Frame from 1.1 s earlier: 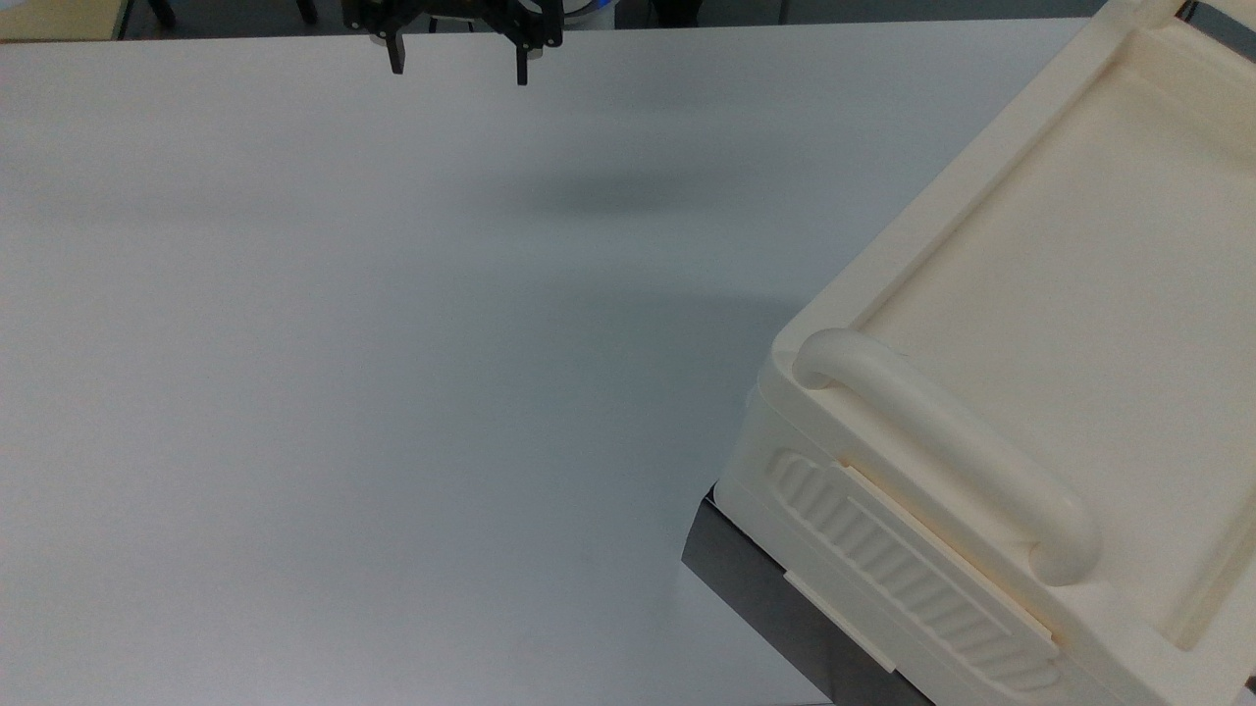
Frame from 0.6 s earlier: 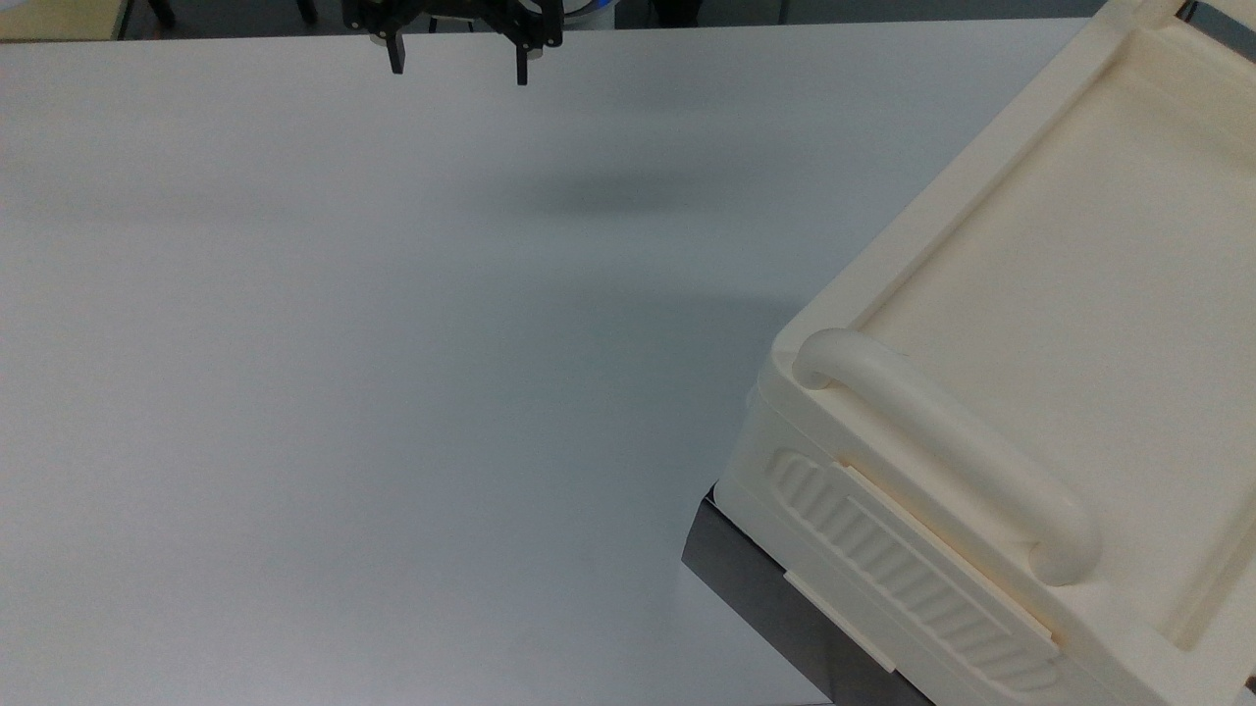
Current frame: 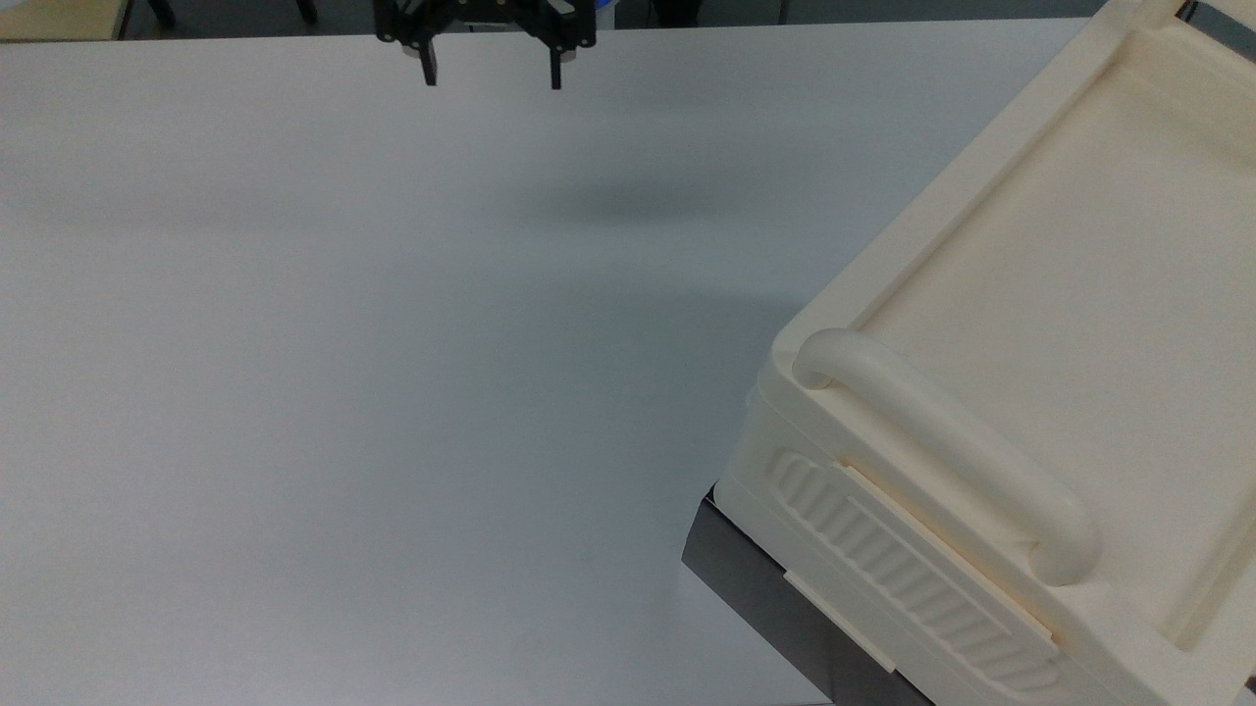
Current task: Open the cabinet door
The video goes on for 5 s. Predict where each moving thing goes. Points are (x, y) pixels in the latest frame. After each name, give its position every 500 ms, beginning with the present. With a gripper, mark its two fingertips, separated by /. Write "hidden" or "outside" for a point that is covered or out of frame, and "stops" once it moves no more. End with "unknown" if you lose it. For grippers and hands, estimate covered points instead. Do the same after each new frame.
cream cabinet door with copper handle: hidden hidden hidden hidden hidden hidden hidden (897, 258) (844, 227) (815, 219) (805, 218)
gripper: (448, 80)/(561, 82) (687, 123)/(797, 98) (864, 113)/(964, 68) (929, 144)/(1010, 89) (958, 176)/(1011, 131) (967, 177)/(1003, 145) (979, 166)/(992, 155) (953, 150)/(967, 139) (781, 85)/(832, 49) (723, 4)/outside outside

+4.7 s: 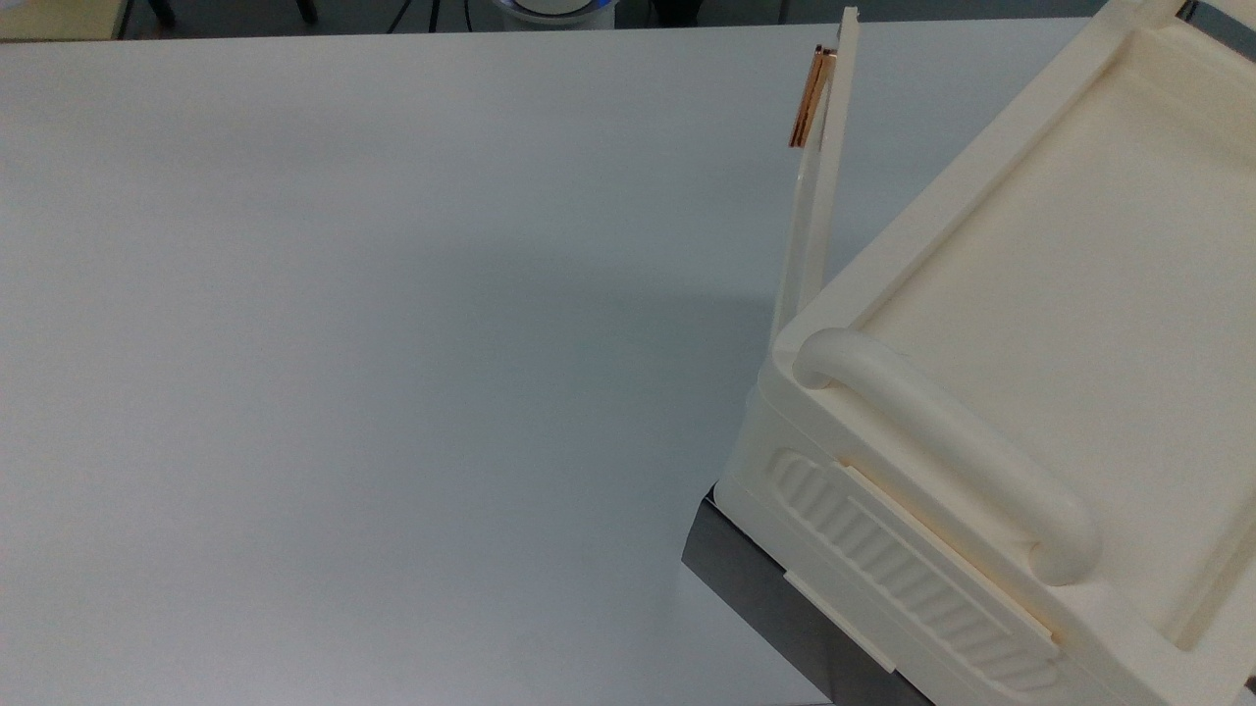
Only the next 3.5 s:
cream cabinet door with copper handle: (809, 218) (804, 218) (794, 219) (714, 233) (645, 262) (616, 285) stops
gripper: outside outside (872, 32)/outside (766, 82)/(856, 17) (618, 108)/(721, 59) (479, 124)/(591, 89) (404, 106)/(518, 89) (375, 77)/(490, 83)

